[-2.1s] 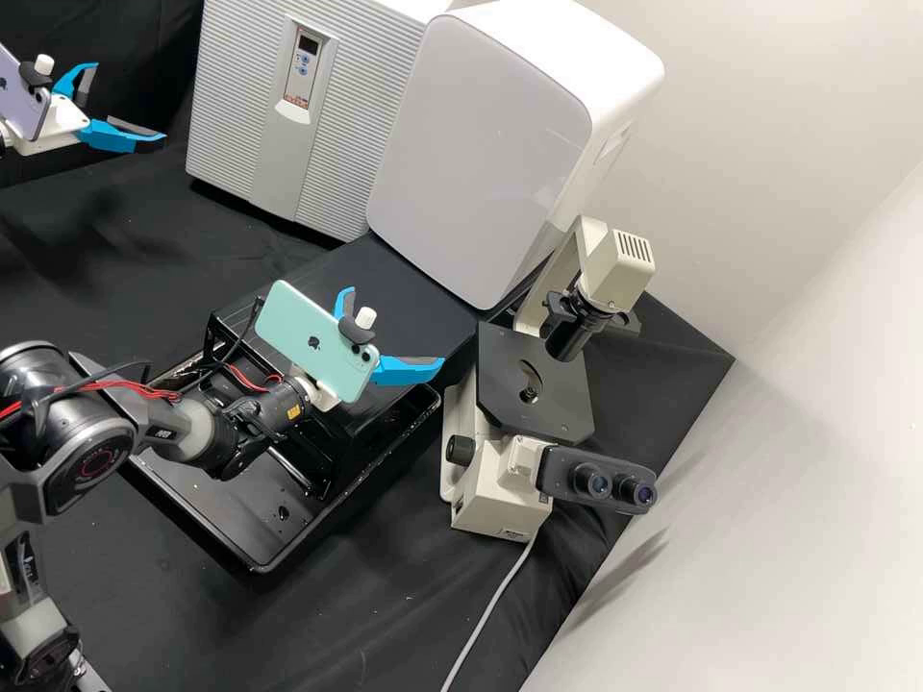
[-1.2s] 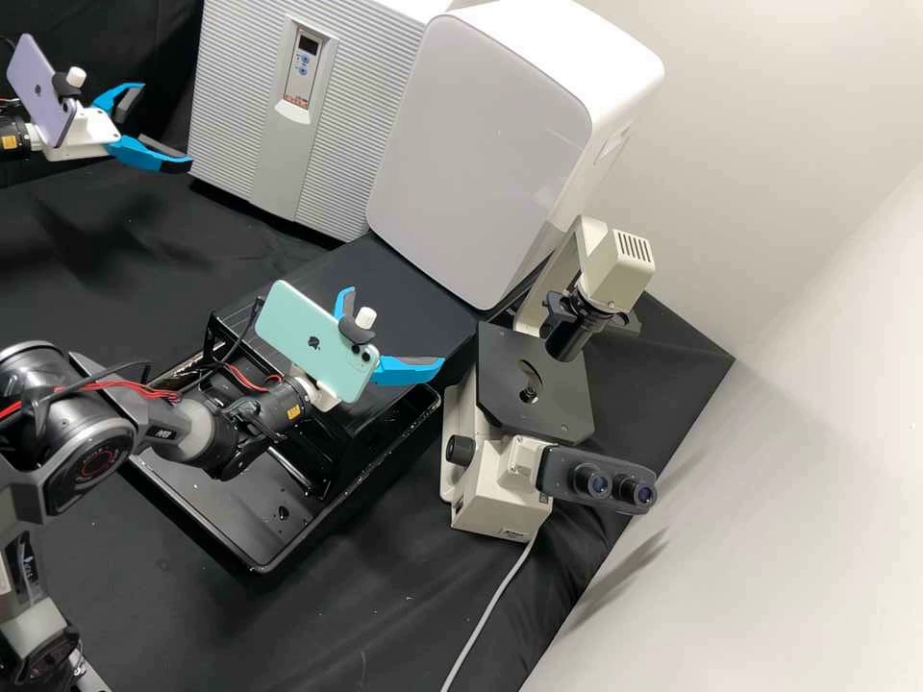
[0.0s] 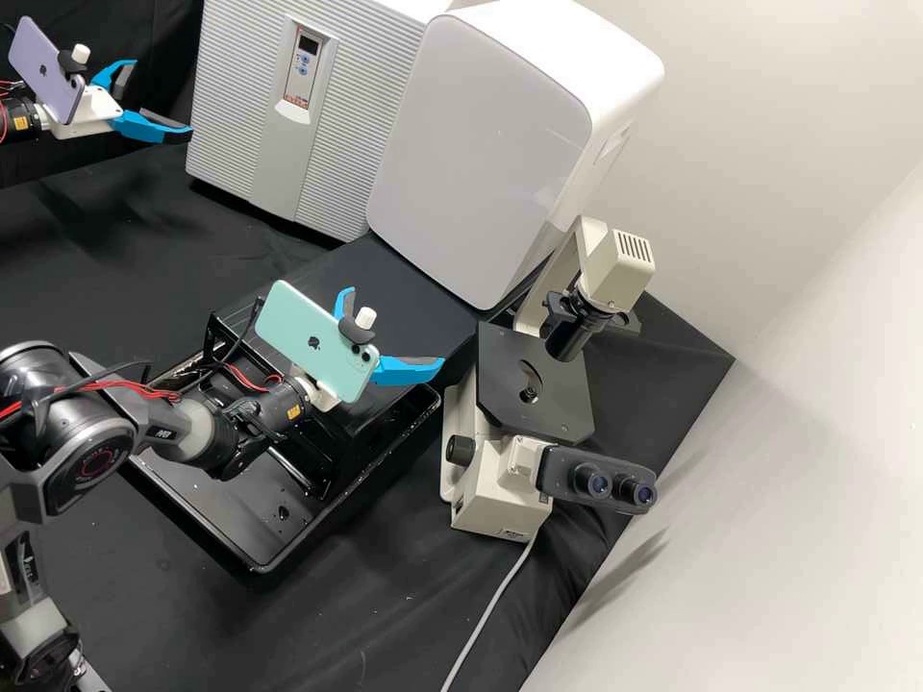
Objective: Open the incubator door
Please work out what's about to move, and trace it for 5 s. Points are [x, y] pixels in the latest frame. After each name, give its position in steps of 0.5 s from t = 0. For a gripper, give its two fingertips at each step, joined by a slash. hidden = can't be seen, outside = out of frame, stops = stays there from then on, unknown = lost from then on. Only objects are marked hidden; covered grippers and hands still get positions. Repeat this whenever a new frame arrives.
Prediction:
left gripper: [137, 62]/[193, 131] [139, 66]/[194, 136] [140, 68]/[195, 139] [140, 64]/[194, 136] [137, 66]/[193, 137] [132, 65]/[189, 136] [128, 66]/[186, 136] [125, 67]/[183, 138] [131, 68]/[187, 138] [149, 68]/[199, 137] [170, 54]/[219, 120]

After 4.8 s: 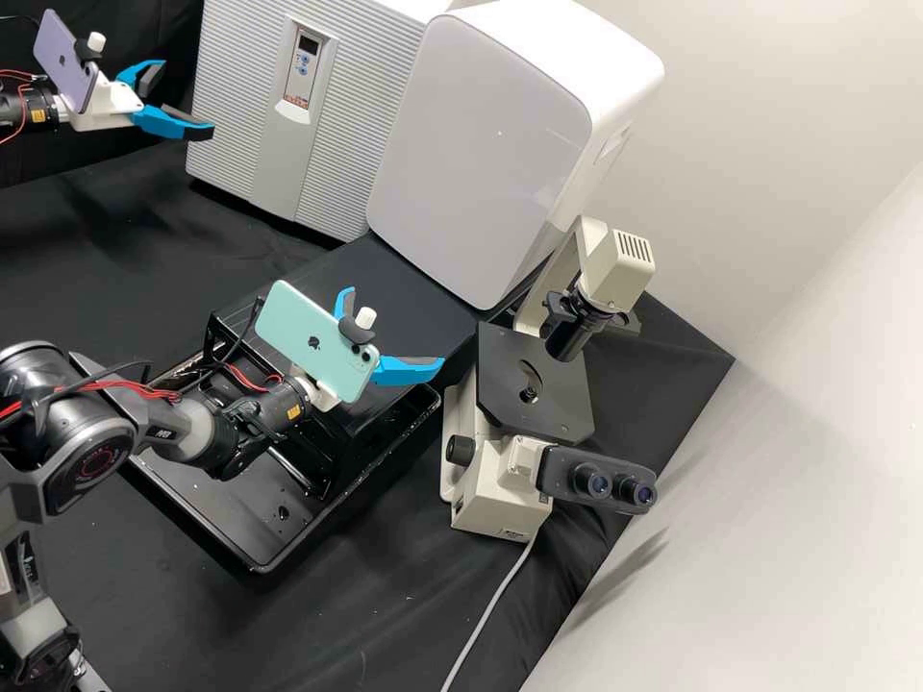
left gripper: [166, 62]/[215, 127] [177, 42]/[226, 110] [202, 32]/[247, 97] [206, 35]/[258, 94] [205, 39]/[256, 97] [204, 44]/[255, 100] [203, 47]/[252, 100] [202, 48]/[248, 99] [202, 49]/[244, 97] [201, 49]/[238, 88] [200, 50]/[228, 79]

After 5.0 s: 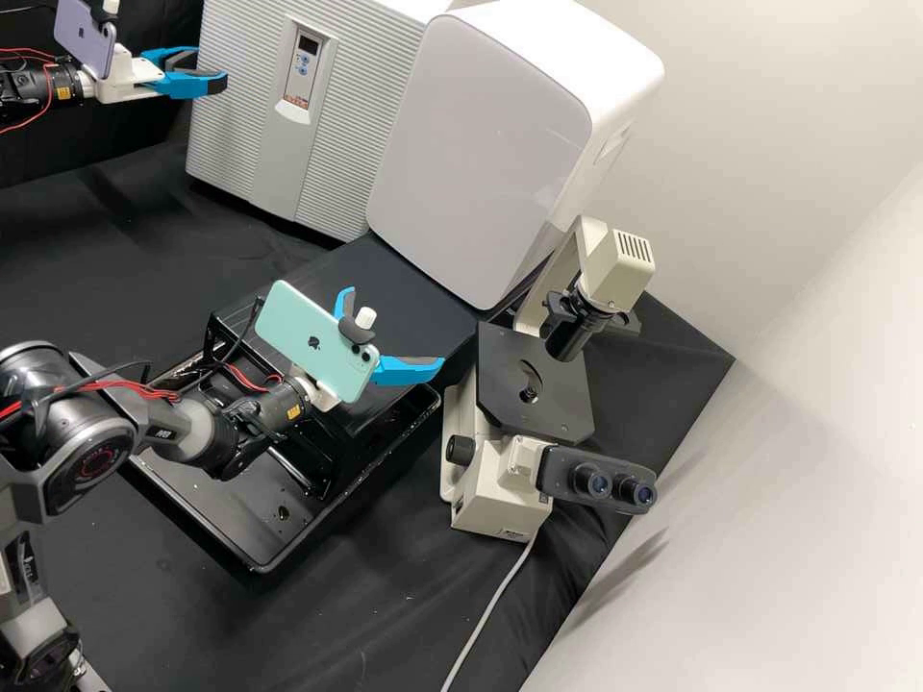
ribbed white incubator door: [296, 111] [296, 111] [293, 114] [292, 118] [292, 122] [291, 125] [291, 125] [291, 125] [294, 128] [300, 135] [306, 143]
left gripper: [200, 50]/[228, 79] [200, 50]/[219, 72] [196, 55]/[211, 72] [186, 65]/[198, 83] [176, 76]/[185, 94] [166, 86]/[172, 105] [129, 77]/[136, 94] [108, 67]/[117, 85] [124, 76]/[134, 94] [158, 111]/[165, 128] [191, 146]/[197, 162]

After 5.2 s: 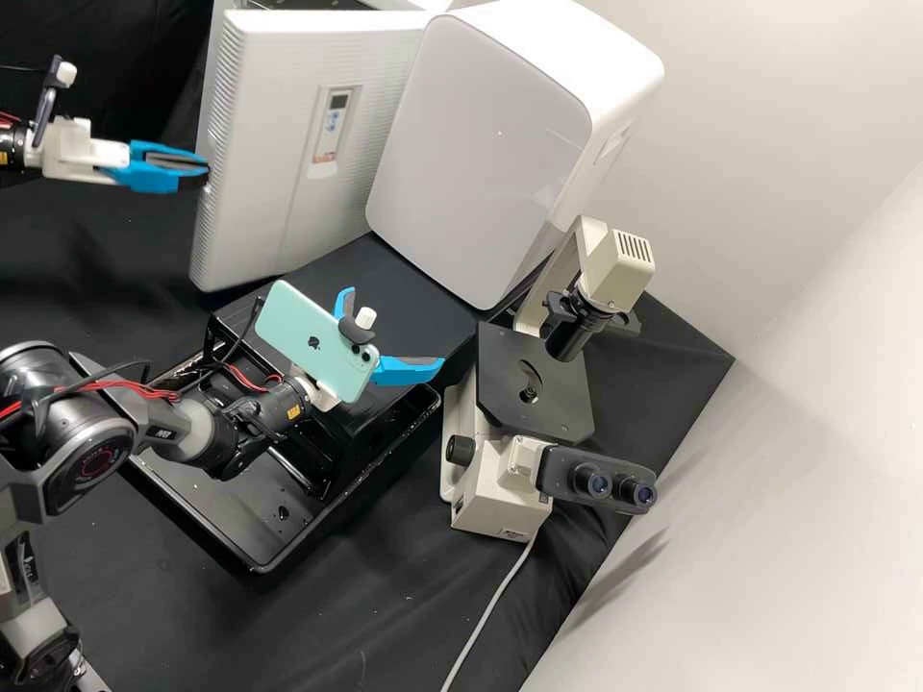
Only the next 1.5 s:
ribbed white incubator door: [309, 146] [330, 156] stops
left gripper: [205, 160]/[209, 176] [175, 166]/[177, 182] [125, 110]/[137, 129] [105, 92]/[124, 118]

